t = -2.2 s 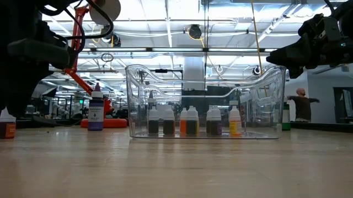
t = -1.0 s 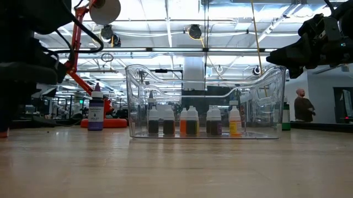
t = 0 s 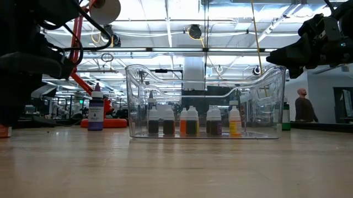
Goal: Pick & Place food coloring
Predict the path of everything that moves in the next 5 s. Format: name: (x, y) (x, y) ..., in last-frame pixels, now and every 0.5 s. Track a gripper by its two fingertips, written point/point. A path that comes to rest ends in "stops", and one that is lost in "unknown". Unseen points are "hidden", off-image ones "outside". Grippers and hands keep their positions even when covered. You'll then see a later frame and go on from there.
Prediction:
small red food coloring bottle: (3, 124) (3, 124) (3, 124) (3, 124) (6, 123) (42, 100) (117, 50) (160, 61) (164, 93) (160, 107) (160, 117)
robot's left gripper: outside/(4, 130) outside/(3, 130) (3, 120)/(11, 122) outside/(0, 122) outside/(2, 121) (26, 114)/(28, 115) (131, 28)/(133, 26) (166, 60)/(167, 59) (163, 94)/(164, 94) (154, 113)/(155, 113) (160, 113)/(161, 113)

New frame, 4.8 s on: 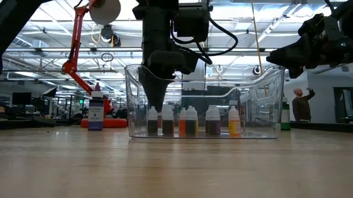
robot's left gripper: (157, 113)/(158, 113) (160, 113)/(161, 113) (160, 112)/(162, 112) (149, 57)/(152, 55) (33, 45)/(37, 44) outside outside outside outside outside outside

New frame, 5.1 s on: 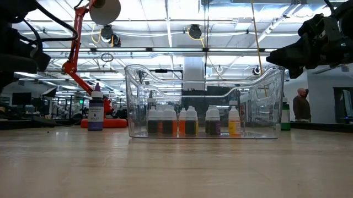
small blue food coloring bottle: hidden hidden (173, 14) (177, 64) (176, 90) (184, 92) (193, 89) (192, 108) (189, 116) (189, 117) hidden
robot's left gripper: outside (109, 37)/(111, 34) (176, 3)/outside (180, 67)/(181, 66) (176, 93)/(176, 93) (186, 87)/(186, 87) (194, 86)/(195, 85) (197, 102)/(197, 102) (192, 113)/(193, 112) (196, 111)/(197, 111) (191, 116)/(192, 116)

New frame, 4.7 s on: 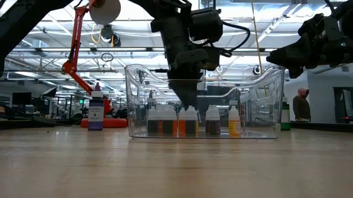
robot's left gripper: (196, 112)/(197, 111) (190, 119)/(191, 118) (192, 117)/(195, 115) (210, 64)/(214, 59) (146, 28)/(147, 24) (85, 32)/(79, 24) (62, 26)/(49, 16) (62, 30)/(50, 21) stops
robot's right gripper: (271, 60)/(269, 63) (271, 61)/(269, 63) (271, 61)/(269, 63) (271, 61)/(269, 63) (271, 61)/(269, 63) (271, 61)/(269, 63) (271, 61)/(269, 63) (269, 41)/(267, 46) (271, 22)/(270, 28) (265, 20)/(269, 26) (270, 53)/(278, 52)

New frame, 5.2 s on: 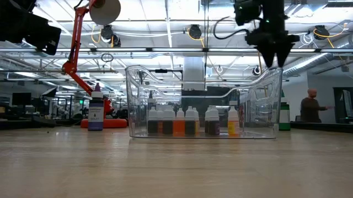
large green food coloring bottle: (284, 112) (284, 112) (284, 112) (284, 112) (284, 112) (284, 112) (270, 105) (228, 49) (220, 62) (211, 81) (209, 82)
robot's right gripper: (271, 60)/(280, 58) (283, 81)/(293, 80) (275, 87)/(286, 86) (273, 93)/(284, 92) (275, 93)/(283, 92) (277, 93)/(282, 92) (274, 91)/(279, 90) (234, 32)/(237, 35) (221, 43)/(223, 45) (215, 68)/(216, 69) (213, 69)/(214, 69)

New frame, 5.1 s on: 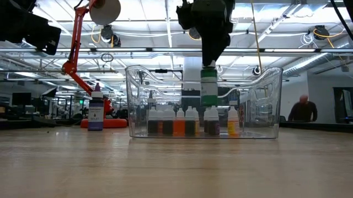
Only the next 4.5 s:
large green food coloring bottle: (209, 81) (212, 78) (218, 94) (222, 107) stops
robot's right gripper: (213, 66)/(214, 67) (214, 61)/(216, 62) (221, 85)/(223, 85) (222, 89)/(223, 89) (217, 58)/(224, 64) (232, 60)/(241, 61) (228, 81)/(237, 81) (230, 94)/(238, 93) stops

